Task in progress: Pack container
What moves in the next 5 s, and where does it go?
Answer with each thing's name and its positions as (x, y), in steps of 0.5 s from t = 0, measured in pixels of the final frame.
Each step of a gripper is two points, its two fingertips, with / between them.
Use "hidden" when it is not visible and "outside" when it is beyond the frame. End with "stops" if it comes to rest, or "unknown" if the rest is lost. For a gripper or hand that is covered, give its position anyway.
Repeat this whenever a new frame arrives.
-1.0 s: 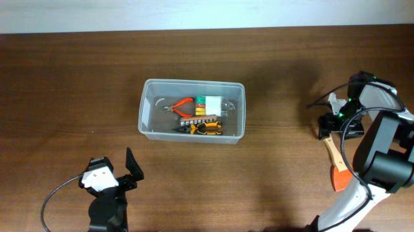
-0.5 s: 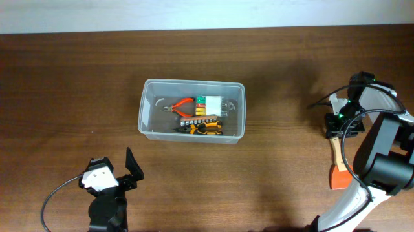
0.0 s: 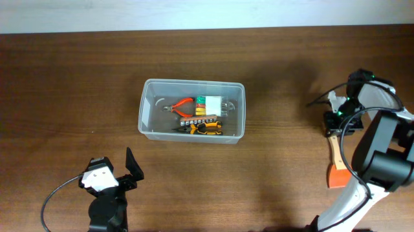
orange scraper with wooden handle: (337, 162) (322, 123) (292, 103) (264, 84) (245, 86) (226, 98) (212, 108) (208, 116) (201, 121) stops
robot's right gripper: (328, 135)/(332, 135) (316, 84)/(320, 82) (268, 70)/(272, 67) (249, 60)/(254, 56) (215, 69)/(218, 65) (197, 82)/(200, 77) (192, 96)/(195, 92) (187, 104)/(191, 97) (178, 110)/(193, 87) (238, 44)/(270, 28) (316, 30)/(355, 25)

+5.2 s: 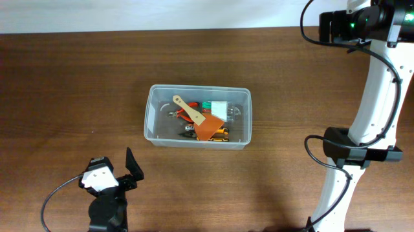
robot's right gripper: (320, 30)/(358, 26) (320, 30)/(358, 26) (320, 31)/(358, 26) (374, 27)/outside outside (336, 158)/(391, 150) (299, 141)/(337, 134) (291, 144)/(325, 140) stops

